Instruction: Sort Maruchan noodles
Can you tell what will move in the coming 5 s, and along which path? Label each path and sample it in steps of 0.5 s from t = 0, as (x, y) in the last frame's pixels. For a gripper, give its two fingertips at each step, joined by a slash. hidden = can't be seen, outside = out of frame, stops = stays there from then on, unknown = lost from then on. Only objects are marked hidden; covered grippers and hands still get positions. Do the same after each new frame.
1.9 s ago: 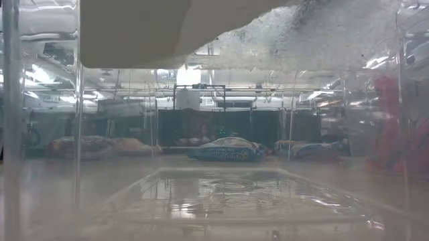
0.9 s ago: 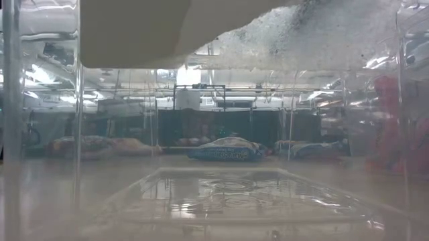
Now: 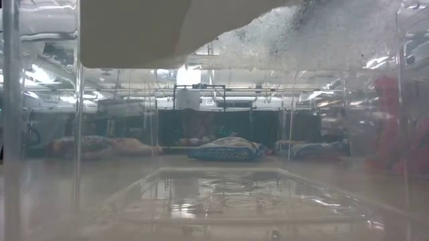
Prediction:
right gripper: outside outside outside outside outside outside outside outside (320, 50)/(303, 57) (281, 116)/(271, 118) (253, 149)/(248, 147)

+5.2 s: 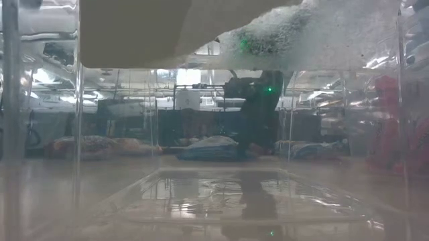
blue Maruchan noodle packet: (213, 149) (216, 120) (220, 97) (213, 82) (207, 74) (199, 36) hidden hidden hidden hidden hidden
right gripper: (244, 154)/(241, 151) (227, 99)/(225, 98) (226, 70)/(223, 69) (217, 54)/(214, 53) (214, 45)/(210, 44) (206, 11)/(203, 11) outside outside outside outside outside

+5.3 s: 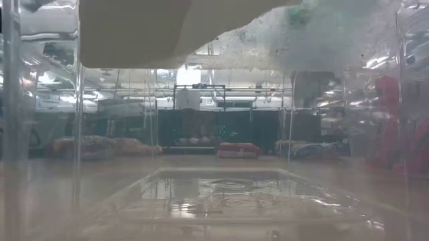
blue and white noodle packet: (317, 151) (311, 143) (292, 121) (273, 99) (241, 40) (228, 22) hidden hidden hidden hidden hidden
right gripper: (314, 120)/(300, 122) (304, 138)/(294, 136) (292, 108)/(285, 106) (280, 77)/(275, 76) (252, 17)/(248, 15) outside outside outside outside outside outside

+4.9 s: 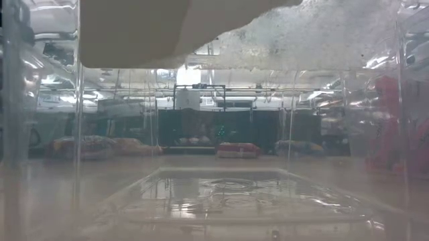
blue and yellow noodle packet: (299, 148) (299, 148) (299, 148) (299, 148) (299, 148) (299, 148) (299, 148) (299, 148) (280, 120) (224, 38) hidden
right gripper: outside outside outside outside outside outside (313, 89)/(299, 92) (304, 141)/(294, 140) (283, 118)/(277, 116) (236, 17)/(232, 15) outside

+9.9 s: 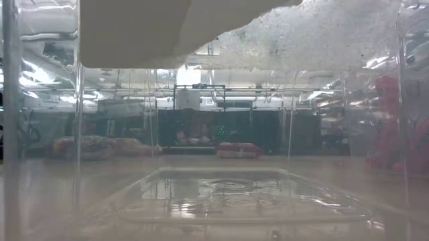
left gripper: outside outside outside outside outside outside outside outside (86, 37)/(99, 44) (107, 93)/(118, 96) (111, 124)/(124, 125)

